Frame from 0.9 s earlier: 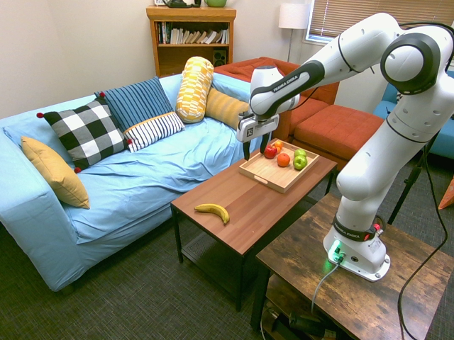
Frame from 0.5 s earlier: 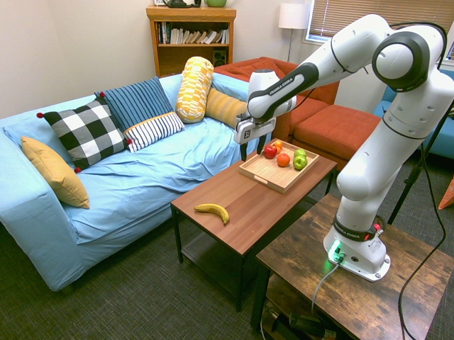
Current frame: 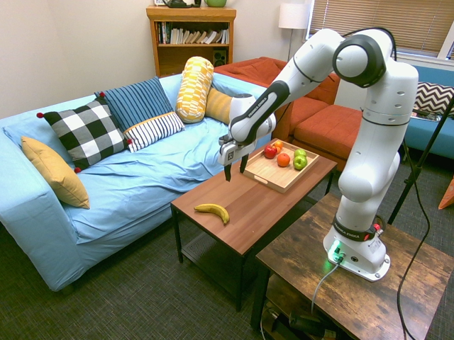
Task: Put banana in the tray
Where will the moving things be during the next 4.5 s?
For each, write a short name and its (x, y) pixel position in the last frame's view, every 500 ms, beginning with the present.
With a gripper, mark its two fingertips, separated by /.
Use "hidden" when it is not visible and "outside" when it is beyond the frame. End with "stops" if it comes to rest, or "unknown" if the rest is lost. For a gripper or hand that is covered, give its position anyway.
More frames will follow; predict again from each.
yellow banana: (214, 211) (214, 211) (214, 211) (214, 211) (215, 211) (215, 210) (236, 187) (258, 163) (271, 158) (274, 169)
robot gripper: (228, 181)/(241, 173) (220, 203)/(233, 193) (212, 214)/(225, 203) (210, 217)/(221, 206) (212, 215)/(220, 207) (215, 213)/(220, 207) (236, 189)/(241, 185) (258, 165)/(264, 161) (270, 160)/(276, 157) (273, 170)/(279, 166)

